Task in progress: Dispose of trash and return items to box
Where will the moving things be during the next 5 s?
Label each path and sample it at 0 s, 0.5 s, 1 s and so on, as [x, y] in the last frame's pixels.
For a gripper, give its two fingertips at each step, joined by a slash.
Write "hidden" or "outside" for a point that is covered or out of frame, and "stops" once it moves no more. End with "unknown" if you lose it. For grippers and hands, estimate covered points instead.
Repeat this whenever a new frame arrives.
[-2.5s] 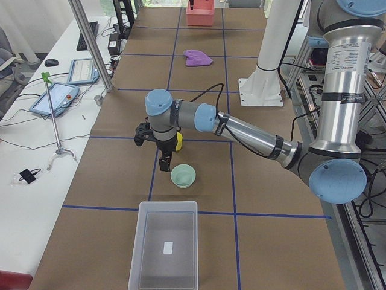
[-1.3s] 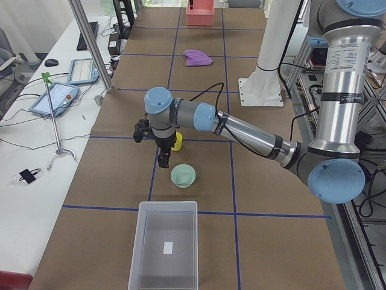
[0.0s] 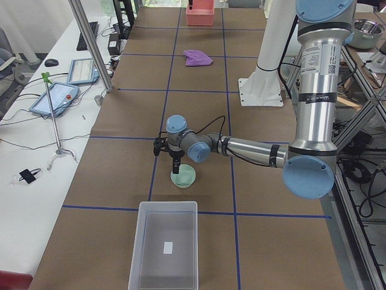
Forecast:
pale green bowl: [183, 176] [185, 173] [187, 169] [176, 172] [162, 176] [159, 191] [159, 210] [159, 229] [162, 236] [164, 234] [165, 229]
robot's left gripper: [176, 173]/[178, 159] [182, 174]/[183, 161] [186, 165]/[186, 163] [182, 155]/[182, 154] [166, 164]/[166, 164] [144, 186]/[144, 186] [141, 211]/[141, 210] [157, 219]/[157, 218] [167, 223]/[167, 222] [161, 225]/[163, 214] [154, 223]/[159, 203]
robot's right gripper: [189, 13]/[188, 7] [189, 13]/[188, 8] [189, 14]/[188, 8] [186, 21]/[185, 16] [188, 37]/[188, 32] [191, 51]/[193, 46] [194, 60]/[195, 54] [194, 62]/[196, 56] [194, 65]/[196, 59] [194, 66]/[196, 61] [194, 62]/[194, 62]

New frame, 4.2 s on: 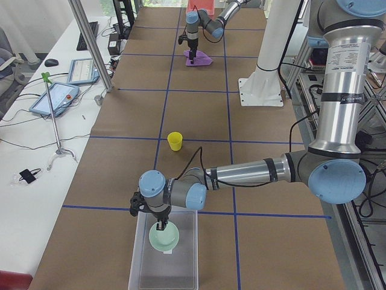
pale green bowl: [164, 236] [164, 232] [165, 228] stops
purple cloth: [198, 59] [197, 58] [196, 54] [194, 41] [196, 20] [200, 9] [202, 3] [201, 7] [200, 11] stops
robot's left gripper: [165, 223]/[166, 220] [159, 225]/[162, 210] [147, 214]/[152, 194] [146, 178]/[147, 161] [148, 163]/[148, 147] [150, 159]/[150, 144] [153, 155]/[152, 141] [166, 146]/[166, 133] [176, 151]/[176, 138] [177, 149]/[177, 146] [175, 145]/[175, 145]
robot's right gripper: [194, 67]/[196, 60] [194, 65]/[195, 62] [192, 57]/[192, 57] [189, 36]/[189, 36] [194, 13]/[194, 13] outside outside outside outside outside [189, 8]/[189, 3]

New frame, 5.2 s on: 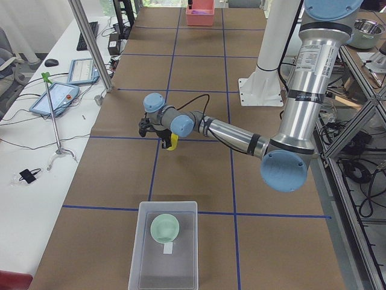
yellow cup: [171, 141] [165, 176] [159, 210] [160, 239] [166, 255] [167, 261] stops
robot's left gripper: [169, 147]/[169, 146] [152, 171]/[152, 171] [148, 216]/[149, 215] [156, 253]/[156, 253] [165, 267]/[165, 266] [166, 270]/[166, 269] [159, 273]/[163, 260] [134, 254]/[144, 231] [133, 184]/[142, 163] [163, 148]/[167, 130] [166, 160]/[171, 143]
robot's right gripper: [189, 13]/[189, 8] [189, 19]/[189, 14] [189, 20]/[189, 15] [189, 20]/[189, 15] [189, 20]/[189, 15] [189, 21]/[190, 16] [189, 21]/[190, 16] [189, 21]/[190, 16] [189, 20]/[189, 15] [188, 20]/[188, 15] [189, 14]/[189, 9]

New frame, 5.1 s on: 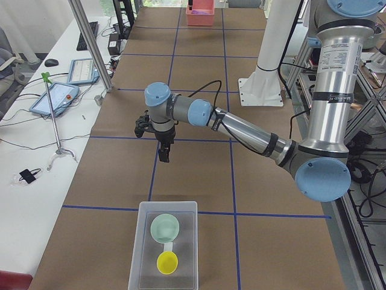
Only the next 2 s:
robot's left gripper: [166, 161]/[171, 144] [169, 167]/[174, 150] [167, 172]/[175, 155] [167, 173]/[175, 155] [167, 177]/[175, 159]

